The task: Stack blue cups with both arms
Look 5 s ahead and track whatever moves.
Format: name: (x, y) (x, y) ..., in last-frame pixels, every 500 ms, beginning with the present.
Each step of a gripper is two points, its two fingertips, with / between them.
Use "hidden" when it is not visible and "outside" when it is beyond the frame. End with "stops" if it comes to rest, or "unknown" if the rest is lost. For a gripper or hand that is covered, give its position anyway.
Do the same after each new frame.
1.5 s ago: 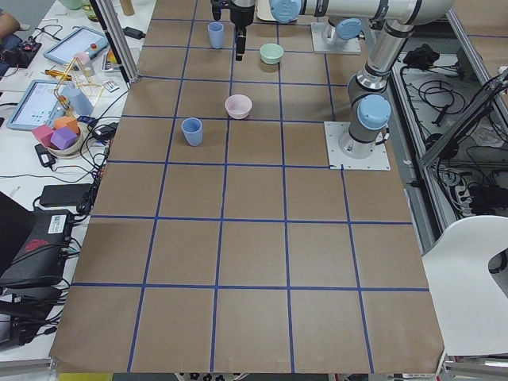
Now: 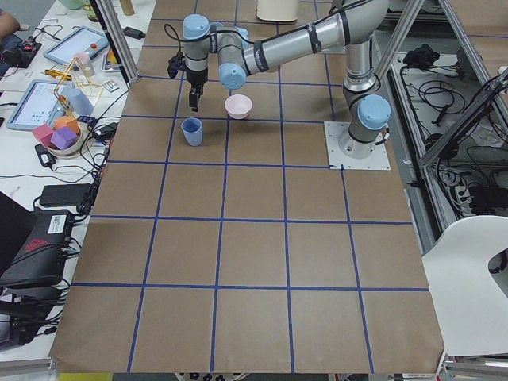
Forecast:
blue cup: (192, 132) (192, 130) (192, 129) (191, 127) (204, 104) (217, 82) (225, 72) stops
right gripper: (194, 111)/(196, 105) (193, 114)/(195, 108) (192, 116)/(193, 112) (191, 118)/(192, 115) (204, 96)/(205, 93) (217, 74)/(218, 71) (225, 65)/(226, 62) (225, 64)/(225, 60) (227, 52)/(228, 47) (233, 43)/(233, 37) (238, 51)/(239, 45)

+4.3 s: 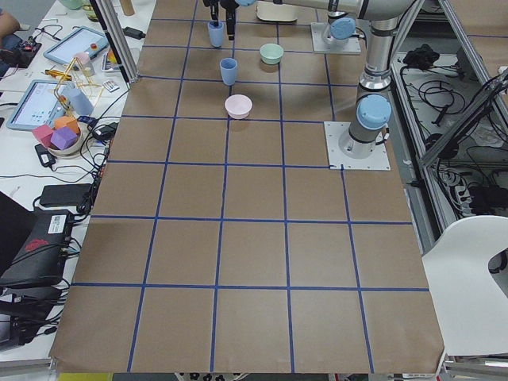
blue cup: (216, 34) (218, 30) (221, 28) (224, 37) (225, 43) (225, 48) (225, 52) (226, 56) (227, 59) stops
left gripper: (216, 27)/(216, 24) (218, 23)/(218, 20) (221, 21)/(221, 18) (225, 29)/(225, 27) (227, 36)/(227, 33) (227, 40)/(227, 38) (227, 45)/(226, 42) (223, 42)/(222, 38) (218, 39)/(218, 35) (215, 37)/(215, 33) outside
right gripper: (231, 40)/(232, 35) (236, 48)/(237, 42) (240, 56)/(242, 50) (237, 59)/(239, 52) stops

